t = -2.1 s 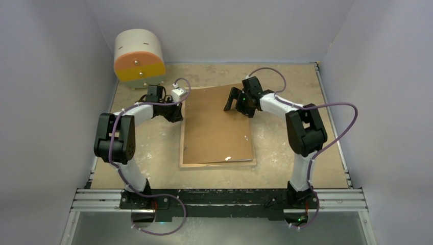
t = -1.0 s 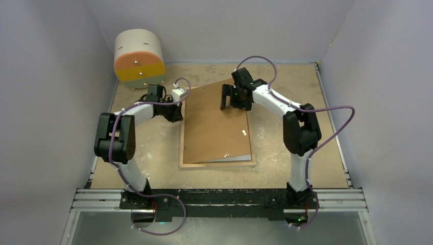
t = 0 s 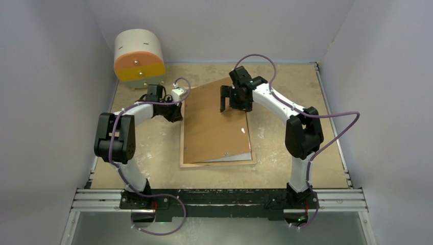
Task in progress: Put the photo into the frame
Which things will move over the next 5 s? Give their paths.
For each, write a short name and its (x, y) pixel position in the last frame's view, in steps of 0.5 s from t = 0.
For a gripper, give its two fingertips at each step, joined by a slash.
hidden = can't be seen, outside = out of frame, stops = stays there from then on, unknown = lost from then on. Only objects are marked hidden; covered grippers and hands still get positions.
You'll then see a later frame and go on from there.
robot's left gripper: (181, 118)/(182, 119) (181, 118)/(181, 119) (181, 118)/(181, 119) (181, 118)/(181, 119) (178, 121)/(178, 121) (178, 131)/(180, 133) stops
robot's right gripper: (221, 111)/(239, 112) (223, 111)/(240, 113) (225, 112)/(243, 113) (229, 103)/(248, 103) (223, 106)/(237, 108) (187, 136)/(197, 135) (181, 151)/(188, 149) (181, 152)/(187, 150) (180, 151)/(186, 149) stops

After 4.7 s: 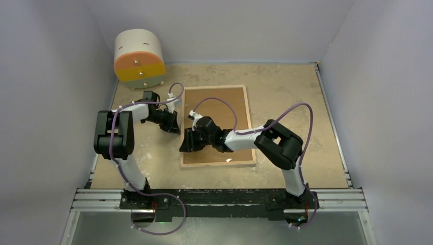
robot's left gripper: (180, 132)/(181, 132) (180, 132)/(181, 132) (180, 132)/(181, 132) (180, 132)/(181, 132) (180, 131)/(181, 131) (180, 118)/(181, 118) (183, 112)/(184, 113) (186, 113)/(187, 113) stops
robot's right gripper: (180, 149)/(186, 148) (179, 148)/(184, 147) (182, 138)/(188, 137) (184, 142)/(190, 141) (182, 144)/(186, 143) (186, 124)/(193, 124) (190, 108)/(195, 109) (188, 106)/(193, 107) (187, 104)/(191, 105) (189, 105)/(194, 106) (190, 100)/(195, 101)

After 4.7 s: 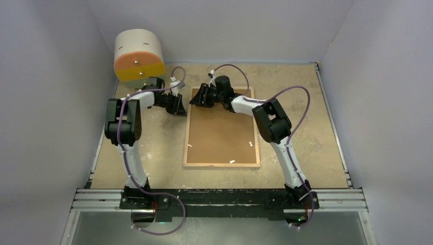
wooden picture frame: (222, 126) (222, 126) (224, 127) (229, 127) (233, 127) (237, 128) (227, 129) (227, 129) (227, 129) (228, 129) (231, 131)
brown backing board: (222, 126) (222, 126) (224, 127) (229, 127) (233, 127) (237, 128) (227, 129) (227, 129) (227, 129) (228, 129) (231, 131)
robot's left gripper: (185, 114)/(187, 114) (186, 114)/(188, 115) (186, 118)/(188, 119) (192, 128)/(193, 129) (195, 136)/(196, 137) (202, 142)/(203, 144) (214, 161)/(215, 167) (203, 127)/(204, 141) (166, 108)/(172, 114) (173, 117)/(178, 123) (178, 134)/(180, 142)
robot's right gripper: (191, 102)/(196, 104) (192, 100)/(197, 102) (206, 93)/(211, 95) (211, 91)/(217, 94) (261, 70)/(272, 79) (247, 86)/(258, 94) (205, 88)/(216, 91) (221, 78)/(235, 83) (266, 102)/(280, 113) (265, 114)/(278, 125) (268, 104)/(280, 116)

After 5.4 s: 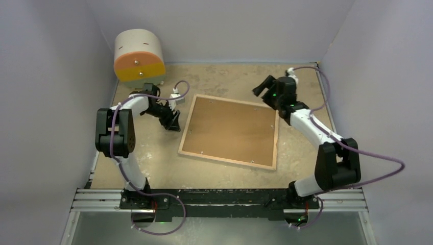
robot's left gripper: (177, 124)/(181, 130) (181, 128)/(183, 130) (182, 128)/(184, 130) (182, 128)/(183, 130) (182, 128)/(183, 130) (182, 128)/(183, 130) (182, 128)/(183, 130) (182, 128)/(183, 130) (182, 128)/(183, 130) (181, 128)/(183, 130) (181, 132)/(183, 134)
robot's right gripper: (254, 90)/(265, 99) (199, 124)/(210, 127) (186, 129)/(195, 131) (183, 129)/(191, 131) (181, 129)/(189, 131) (180, 130)/(188, 133) (184, 123)/(193, 126) (182, 126)/(190, 128) (180, 129)/(187, 131) (181, 118)/(192, 121) (259, 90)/(272, 102)

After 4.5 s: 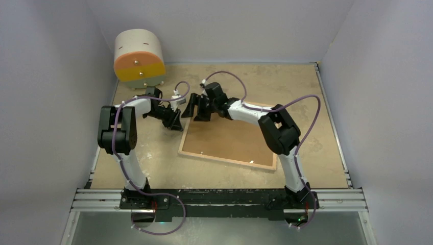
robot's left gripper: (181, 127)/(183, 130) (182, 133)/(183, 135) (182, 136)/(184, 139) (199, 154)/(199, 158) (202, 149)/(202, 161) (178, 116)/(182, 122) (180, 121)/(184, 127) (181, 123)/(185, 129) (190, 134)/(192, 141) (187, 139)/(189, 146) (192, 144)/(194, 148)
robot's right gripper: (183, 115)/(195, 119) (264, 92)/(276, 104) (269, 103)/(280, 115) (250, 84)/(262, 93) (232, 79)/(246, 86) (256, 108)/(270, 118) (256, 118)/(269, 129) (262, 124)/(276, 134) (259, 120)/(272, 131) (260, 107)/(272, 117) (207, 136)/(218, 139)

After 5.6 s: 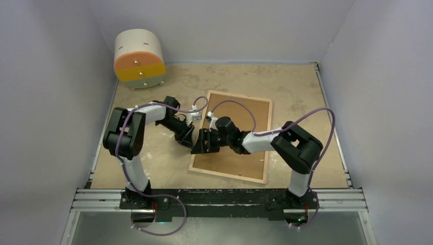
robot's left gripper: (193, 144)/(194, 147) (193, 144)/(194, 147) (193, 145)/(194, 147) (192, 130)/(194, 135) (196, 126)/(199, 129) (197, 126)/(199, 129) (197, 127)/(199, 129) (197, 127)/(199, 129) (197, 127)/(199, 129) (195, 128)/(198, 131) (188, 136)/(190, 141)
robot's right gripper: (192, 152)/(200, 152) (190, 152)/(199, 151) (189, 151)/(197, 151) (201, 124)/(211, 125) (207, 107)/(216, 109) (204, 107)/(213, 109) (203, 105)/(211, 108) (201, 107)/(209, 110) (201, 107)/(208, 109) (204, 101)/(214, 105) (268, 91)/(280, 103)

